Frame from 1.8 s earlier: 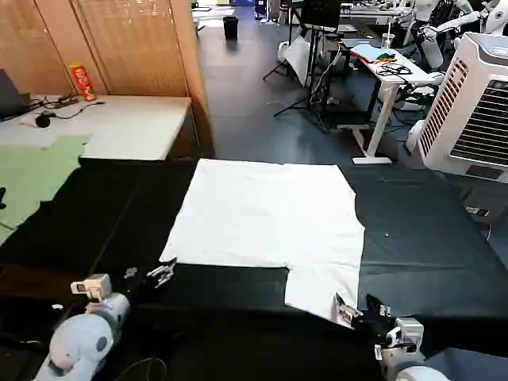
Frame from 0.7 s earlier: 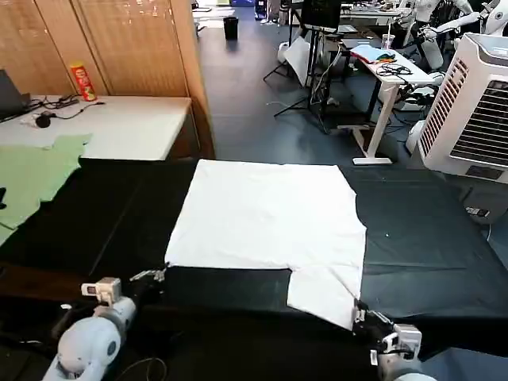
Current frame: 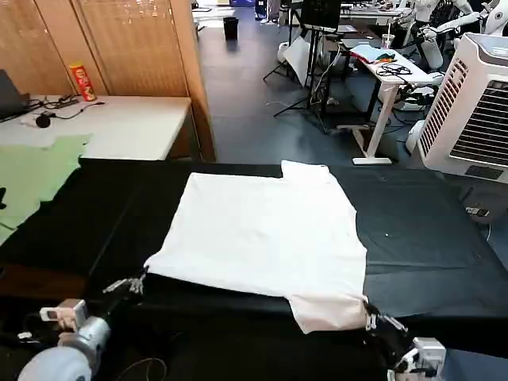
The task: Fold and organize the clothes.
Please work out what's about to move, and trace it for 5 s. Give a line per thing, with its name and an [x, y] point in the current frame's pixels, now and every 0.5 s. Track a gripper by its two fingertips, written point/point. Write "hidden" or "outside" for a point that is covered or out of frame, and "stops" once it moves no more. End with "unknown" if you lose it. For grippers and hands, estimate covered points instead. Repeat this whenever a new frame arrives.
white T-shirt: [268, 239] [266, 221] [265, 217] [263, 213] [262, 214] [262, 216] [260, 230] [258, 244] [257, 250] stops
robot's left gripper: [151, 269]/[151, 269] [151, 238]/[151, 238] [156, 222]/[156, 222] [153, 218]/[177, 218] [152, 231]/[176, 231] [164, 238]/[164, 238] [161, 248]/[161, 248] [151, 275]/[151, 275] [131, 290]/[161, 294] [128, 245]/[157, 246] [164, 191]/[188, 191]
robot's right gripper: [361, 279]/[362, 279] [352, 232]/[353, 232] [342, 215]/[343, 215] [331, 228]/[356, 225] [336, 251]/[359, 249] [343, 254]/[346, 254] [357, 267]/[359, 267] [361, 288]/[363, 288] [347, 297]/[377, 292] [350, 211]/[378, 208] [330, 184]/[353, 182]

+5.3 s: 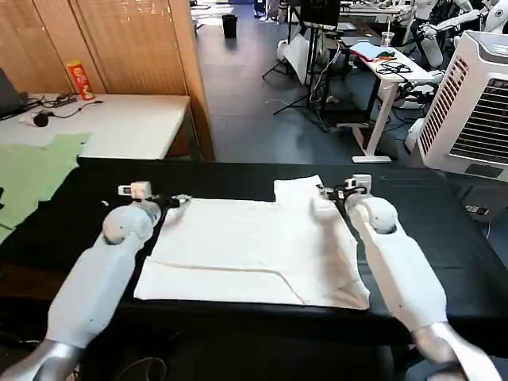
white T-shirt: [256, 250] [256, 250] [256, 250] [256, 250] [255, 249] [252, 256] [252, 265] stops
robot's left gripper: [173, 192]/[195, 191] [173, 197]/[194, 196] [180, 197]/[183, 197] [182, 197]/[183, 197] [176, 192]/[177, 192] [161, 204]/[163, 204] [161, 228]/[163, 228] [159, 242]/[161, 242] [144, 253]/[170, 258] [141, 242]/[167, 246] [155, 229]/[179, 228]
robot's right gripper: [319, 183]/[341, 181] [315, 188]/[336, 187] [321, 192]/[325, 192] [322, 187]/[323, 187] [330, 178]/[332, 177] [339, 209]/[341, 209] [342, 236]/[344, 236] [348, 250]/[349, 250] [337, 263]/[362, 255] [346, 235]/[373, 231] [338, 224]/[363, 223]

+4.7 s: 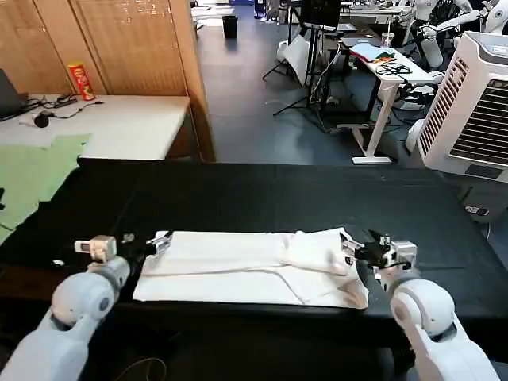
white T-shirt: [252, 268] [252, 268] [251, 267] [250, 267] [249, 268] [249, 268] [249, 268] [248, 268] [241, 266] [210, 260] [212, 259]
robot's left gripper: [147, 229]/[173, 231] [155, 232]/[179, 230] [165, 233]/[165, 233] [150, 229]/[174, 228] [146, 221]/[170, 219] [145, 240]/[168, 237] [146, 254]/[170, 250] [157, 257]/[157, 257] [158, 256]/[158, 256] [110, 235]/[110, 235] [148, 236]/[148, 236]
robot's right gripper: [341, 228]/[367, 225] [335, 225]/[359, 225] [338, 228]/[339, 228] [333, 232]/[358, 233] [342, 227]/[368, 227] [341, 226]/[368, 226] [340, 223]/[367, 223] [340, 222]/[366, 222] [339, 222]/[365, 222] [338, 222]/[365, 222] [343, 228]/[370, 228]

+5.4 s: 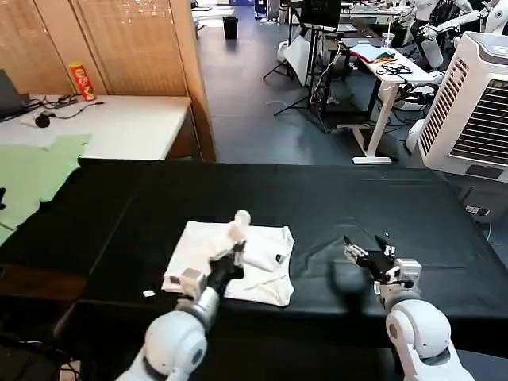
white T-shirt: [231, 260] [240, 261] [240, 262] [241, 263] [241, 264] [241, 264] [229, 259] [206, 252] [136, 224] [158, 233] [192, 246]
robot's left gripper: [228, 240]/[228, 240] [283, 245]/[283, 245] [276, 246]/[303, 252] [216, 225]/[243, 231] [185, 231]/[211, 234] [187, 246]/[208, 240] [204, 246]/[204, 246] [188, 238]/[188, 238] [116, 207]/[116, 207] [157, 207]/[157, 207] [216, 225]/[243, 233]
robot's right gripper: [348, 231]/[375, 231] [343, 234]/[370, 234] [325, 232]/[352, 229] [291, 245]/[316, 237] [294, 246]/[319, 240] [301, 232]/[328, 228] [302, 230]/[329, 226] [303, 230]/[331, 226] [301, 231]/[328, 227] [301, 238]/[328, 233] [281, 253]/[307, 248]

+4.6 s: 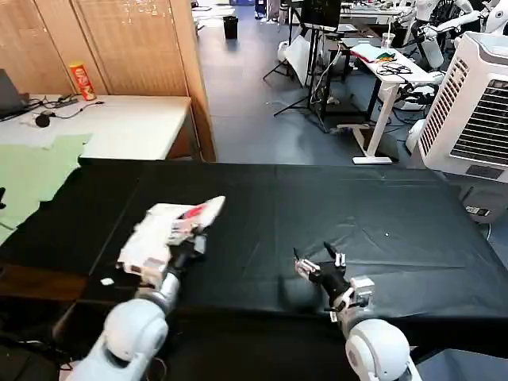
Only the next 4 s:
white T-shirt: [167, 237] [198, 248] [198, 248] [204, 247] [224, 244] [242, 242] stops
robot's left gripper: [165, 213]/[191, 219] [215, 225]/[243, 233] [204, 230]/[232, 237] [197, 232]/[225, 239] [195, 234]/[223, 240] [186, 237]/[214, 242] [170, 243]/[200, 247] [143, 279]/[175, 282] [135, 287]/[168, 288]
robot's right gripper: [300, 240]/[327, 235] [277, 253]/[302, 248] [249, 257]/[271, 253] [246, 254]/[249, 254] [267, 242]/[270, 242] [287, 238]/[311, 229] [316, 251]/[346, 243] [337, 282]/[371, 277] [330, 309]/[363, 305]

